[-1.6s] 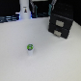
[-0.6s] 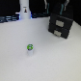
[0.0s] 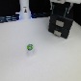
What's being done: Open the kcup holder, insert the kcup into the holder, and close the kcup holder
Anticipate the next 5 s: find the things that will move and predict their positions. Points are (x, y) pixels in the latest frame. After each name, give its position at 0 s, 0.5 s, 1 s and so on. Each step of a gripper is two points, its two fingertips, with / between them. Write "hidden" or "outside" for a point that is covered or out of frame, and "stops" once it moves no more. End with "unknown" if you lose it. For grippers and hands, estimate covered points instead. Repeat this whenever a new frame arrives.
black k-cup holder drawer with silver handle: (61, 21) (61, 21) (61, 21) (61, 21) (61, 21) (61, 21) (61, 22) (60, 23) (60, 25) (59, 27) (59, 28)
robot gripper with teal finger pads: (53, 14)/(64, 17) (55, 16)/(66, 19) (56, 18)/(67, 22) (55, 22)/(66, 26) (55, 25)/(65, 28) (56, 24)/(63, 27) (55, 25)/(63, 28) (54, 27)/(62, 30) (53, 30)/(62, 34) (52, 34)/(61, 38) (51, 36)/(61, 41)

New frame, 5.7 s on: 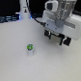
robot gripper with teal finger pads: (50, 39)/(60, 45) (49, 38)/(62, 46) (47, 35)/(57, 46) (44, 32)/(52, 45) (41, 32)/(46, 46) (37, 35)/(40, 48) (33, 39)/(35, 52) (31, 44)/(31, 55) (30, 46)/(31, 56) (30, 47)/(31, 55) (30, 47)/(31, 53)

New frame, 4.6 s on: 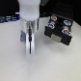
white k-cup with green lid: hidden hidden (34, 42) (42, 30) (50, 18) (55, 16) (59, 16) (62, 17) (61, 20) (61, 19) (61, 19)
robot gripper with teal finger pads: (30, 47)/(31, 54) (30, 47)/(31, 53) (33, 39)/(35, 47) (41, 26)/(45, 32) (49, 14)/(55, 18) (53, 12)/(59, 15) (57, 13)/(63, 16) (59, 14)/(65, 17) (59, 17)/(65, 20) (59, 16)/(65, 18) (59, 16)/(65, 18)

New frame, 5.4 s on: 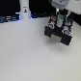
white k-cup with green lid: (60, 21) (59, 24) (59, 26) (59, 26) (59, 26) (59, 26) hidden hidden hidden hidden hidden
black k-cup holder drawer with silver handle: (59, 30) (59, 30) (59, 30) (59, 30) (59, 30) (59, 30) (59, 30) (59, 30) (59, 29) (59, 28) (60, 25)
robot gripper with teal finger pads: (58, 17)/(64, 20) (57, 21)/(63, 23) (56, 23)/(67, 27) (55, 22)/(67, 26) (53, 21)/(67, 25) (53, 23)/(68, 28) (53, 32)/(68, 39) (52, 40)/(67, 45) (52, 42)/(66, 44) (54, 40)/(67, 41) (57, 35)/(68, 35)

